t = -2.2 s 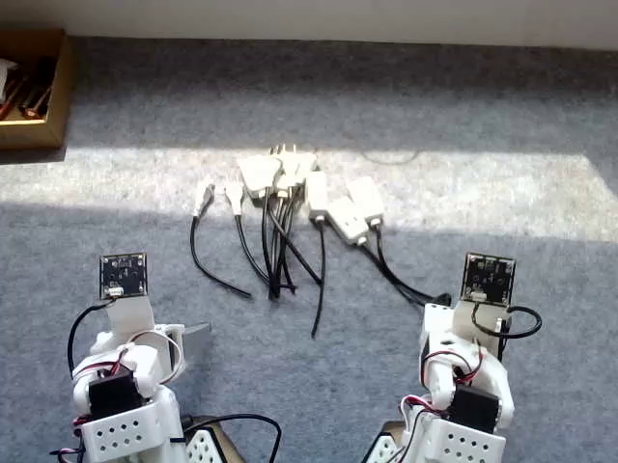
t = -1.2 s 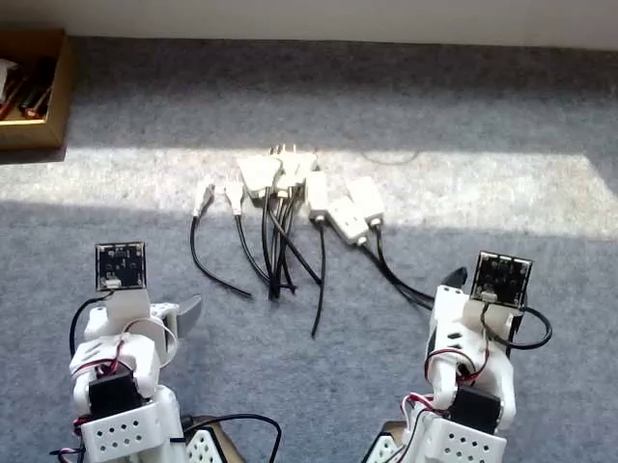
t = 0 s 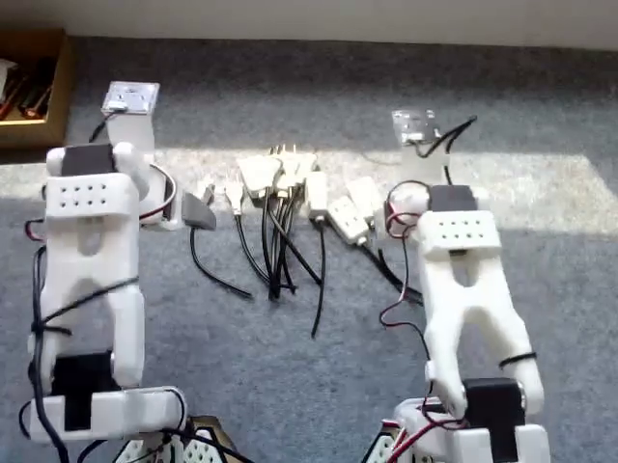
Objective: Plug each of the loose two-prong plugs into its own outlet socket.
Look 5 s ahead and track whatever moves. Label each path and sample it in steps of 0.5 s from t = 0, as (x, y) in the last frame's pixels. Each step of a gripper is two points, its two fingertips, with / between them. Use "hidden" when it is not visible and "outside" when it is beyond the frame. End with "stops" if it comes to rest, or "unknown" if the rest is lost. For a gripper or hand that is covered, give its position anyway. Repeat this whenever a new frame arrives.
left gripper: (143, 223)/(215, 229) (145, 252)/(210, 257) (141, 254)/(204, 258) (141, 254)/(204, 257) (141, 254)/(204, 257) (141, 254)/(204, 257) (141, 254)/(204, 257) (141, 254)/(204, 257) (141, 255)/(205, 258) (106, 236)/(172, 228) (68, 225)/(133, 207)
right gripper: (402, 231)/(442, 227) (353, 224)/(393, 211) (343, 233)/(380, 219) (333, 234)/(370, 218) (325, 234)/(361, 214) (322, 234)/(357, 213) (325, 236)/(359, 214) (326, 241)/(359, 220) (328, 244)/(358, 225) (289, 300)/(313, 277) (270, 348)/(287, 320)

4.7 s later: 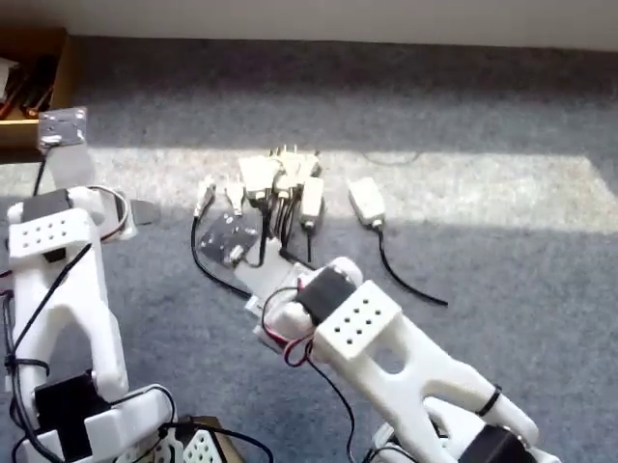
white two-prong plug: (204, 197) (204, 197) (204, 197) (204, 197) (204, 197) (197, 198) (180, 201) hidden hidden hidden hidden
white outlet socket: (312, 202) (312, 202) (326, 184) (335, 175) (339, 171) stops
left gripper: (93, 229)/(159, 215) (51, 223)/(115, 202) (75, 224)/(164, 217) (96, 223)/(184, 226) (139, 203)/(215, 216) (174, 198)/(206, 213) (174, 205)/(191, 215) (179, 201)/(198, 210) (180, 207)/(200, 217) (188, 198)/(208, 205) (321, 276)/(322, 294)
right gripper: (273, 322)/(295, 298) (267, 365)/(281, 335) (269, 361)/(288, 329) (343, 299)/(398, 270) (400, 294)/(471, 277) (418, 307)/(491, 297) (412, 312)/(484, 299) (411, 312)/(483, 300) (411, 312)/(483, 300) (425, 313)/(496, 310) (489, 336)/(563, 363)

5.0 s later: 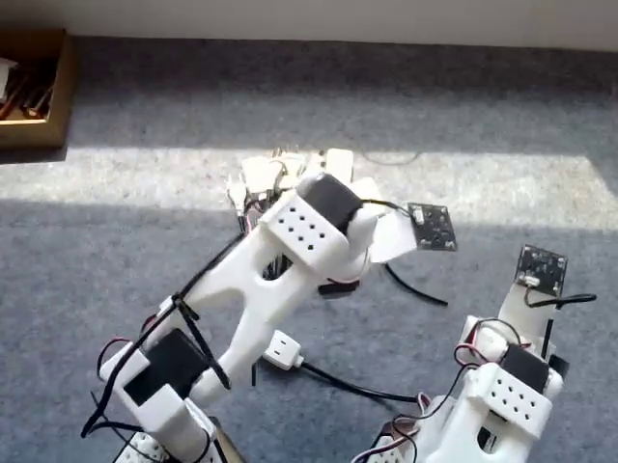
left gripper: (321, 276)/(322, 294) (325, 265)/(326, 299) (171, 253)/(202, 261) (132, 260)/(167, 259) (125, 263)/(158, 259) stops
right gripper: (489, 336)/(563, 363) (478, 336)/(554, 356) (399, 307)/(470, 296) (349, 295)/(404, 285) (337, 290)/(384, 288) (336, 284)/(375, 287) (341, 280)/(372, 286) (373, 271)/(398, 280) (360, 277)/(385, 283) (344, 277)/(376, 279) (344, 284)/(377, 285)

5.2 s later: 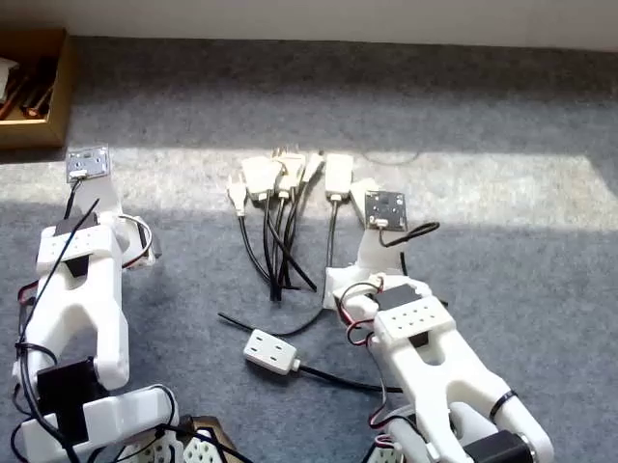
right gripper: (347, 288)/(380, 290) (330, 303)/(365, 295) (336, 298)/(363, 290) (346, 291)/(367, 283) (379, 279)/(394, 267) (402, 272)/(417, 261) (408, 270)/(427, 268) (407, 269)/(427, 271) (411, 273)/(430, 277) (409, 273)/(428, 277) (404, 275)/(424, 278)

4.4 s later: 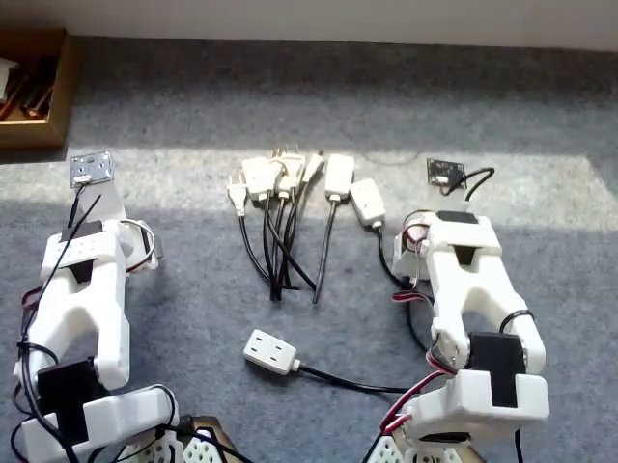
white two-prong plug: hidden hidden hidden hidden hidden hidden (289, 207) (279, 231) (276, 234) (273, 241) hidden
left gripper: (127, 269)/(159, 261) (128, 269)/(161, 262) (129, 270)/(162, 263) (129, 269)/(162, 262) (123, 249)/(158, 244) (118, 194)/(174, 198) (148, 207)/(249, 245) (156, 158)/(279, 186) (132, 165)/(261, 162) (141, 218)/(268, 220) (157, 233)/(278, 238)
right gripper: (409, 273)/(429, 277) (405, 275)/(425, 278) (401, 277)/(420, 279) (393, 277)/(412, 277) (357, 267)/(376, 261) (299, 251)/(316, 238) (290, 223)/(307, 209) (276, 243)/(292, 227) (272, 247)/(288, 232) (266, 255)/(282, 238) (253, 261)/(277, 238)

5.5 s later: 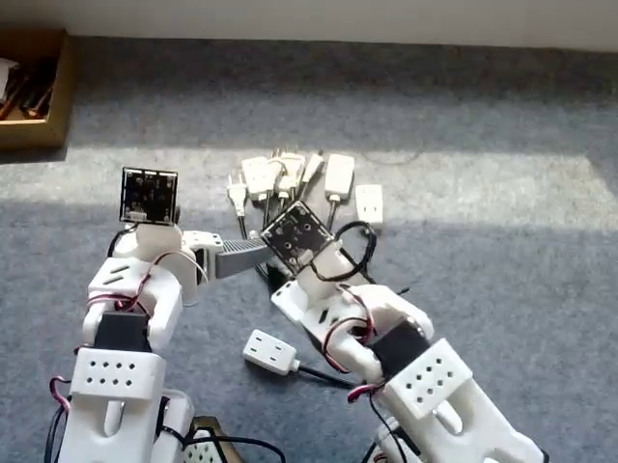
white two-prong plug: (265, 241) (278, 277) (291, 313) (283, 309) hidden hidden (276, 319) (279, 324) hidden hidden hidden
left gripper: (159, 239)/(280, 246) (159, 241)/(280, 247) (159, 243)/(279, 249) (130, 245)/(249, 223) (99, 255)/(203, 188) (98, 255)/(202, 188) (97, 255)/(200, 187) (97, 255)/(200, 187) (143, 259)/(254, 244) (177, 273)/(293, 293) (178, 282)/(299, 304)
right gripper: (269, 269)/(307, 237) (290, 268)/(333, 237) (311, 266)/(359, 237) (298, 309)/(340, 281) (286, 318)/(323, 298) (278, 319)/(310, 302) (271, 320)/(297, 307) (269, 323)/(289, 313) (306, 243)/(327, 236) (300, 224)/(321, 217) (274, 235)/(295, 228)

